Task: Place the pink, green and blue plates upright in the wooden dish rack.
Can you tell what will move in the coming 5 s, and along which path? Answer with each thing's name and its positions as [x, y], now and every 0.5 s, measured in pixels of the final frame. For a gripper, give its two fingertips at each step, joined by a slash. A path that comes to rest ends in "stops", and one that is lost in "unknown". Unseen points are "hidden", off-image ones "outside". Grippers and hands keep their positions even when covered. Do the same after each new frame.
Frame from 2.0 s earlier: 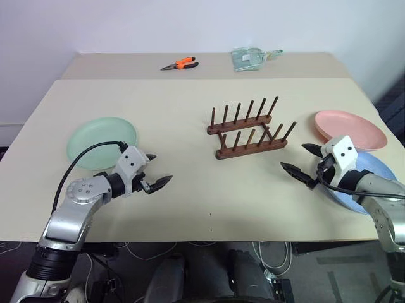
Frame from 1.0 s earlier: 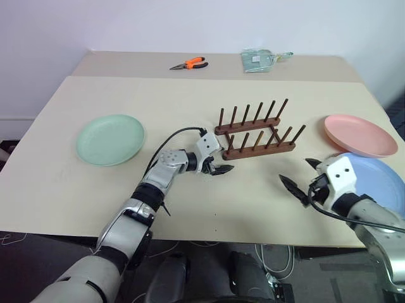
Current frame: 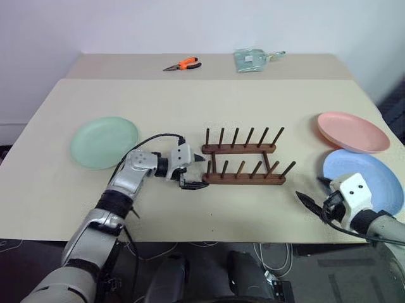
wooden dish rack: [244, 160] [249, 161] [243, 134] [241, 134] [240, 133] [237, 132] [239, 132] [241, 133] stops
pink plate: [353, 133] [360, 136] [353, 134] [353, 125] [353, 115] [347, 85] [322, 95] [298, 105] [282, 112] stops
green plate: [104, 143] [113, 141] [108, 143] [106, 144] [104, 145] [100, 146] [103, 145] [105, 144] [108, 140] [126, 119] [144, 98]
blue plate: [363, 182] [370, 187] [363, 184] [362, 183] [360, 181] [356, 178] [359, 180] [363, 182] stops
left gripper: [206, 160]/[209, 184] [217, 188]/[220, 193] [212, 155]/[215, 158] [216, 161]/[219, 164] [220, 166]/[223, 170] [221, 169]/[223, 173] [206, 154]/[215, 164] [191, 140]/[207, 155] [156, 117]/[177, 128] [133, 109]/[145, 116] [109, 102]/[113, 104]
right gripper: [316, 177]/[296, 191] [276, 185]/[272, 188] [270, 155]/[267, 158] [294, 147]/[291, 150] [317, 138]/[314, 142] [329, 110]/[325, 113] [335, 89]/[319, 96] [341, 69]/[314, 79] [334, 50]/[299, 70] [269, 87]/[247, 115] [204, 124]/[194, 159]

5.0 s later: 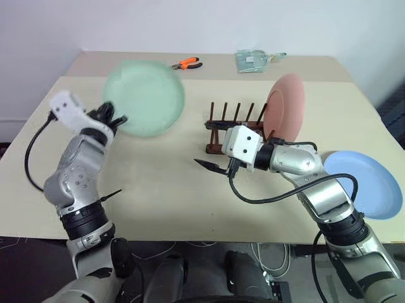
green plate: [144, 98] [201, 85] [235, 59] [251, 80] [249, 108] [254, 111] [252, 111] [253, 111] [251, 110] [248, 110] [248, 110]
blue plate: [363, 184] [359, 181] [361, 182] [359, 181] [360, 181] [365, 185] [364, 182] [393, 66] [295, 30] [215, 79] [216, 107]
left gripper: [109, 102]/[113, 104] [161, 75]/[165, 74] [82, 54]/[108, 50] [192, 147]/[205, 162] [202, 155]/[215, 172] [211, 158]/[222, 175] [221, 164]/[230, 183] [213, 161]/[223, 179] [191, 147]/[203, 163] [169, 141]/[182, 154] [169, 140]/[182, 153]
right gripper: [204, 124]/[194, 159] [202, 112]/[204, 116] [230, 89]/[223, 92] [251, 86]/[241, 88] [257, 88]/[235, 95] [359, 68]/[322, 83] [326, 181]/[321, 186] [372, 71]/[366, 73] [310, 8]/[302, 8] [218, 46]/[213, 46] [235, 71]/[227, 73]

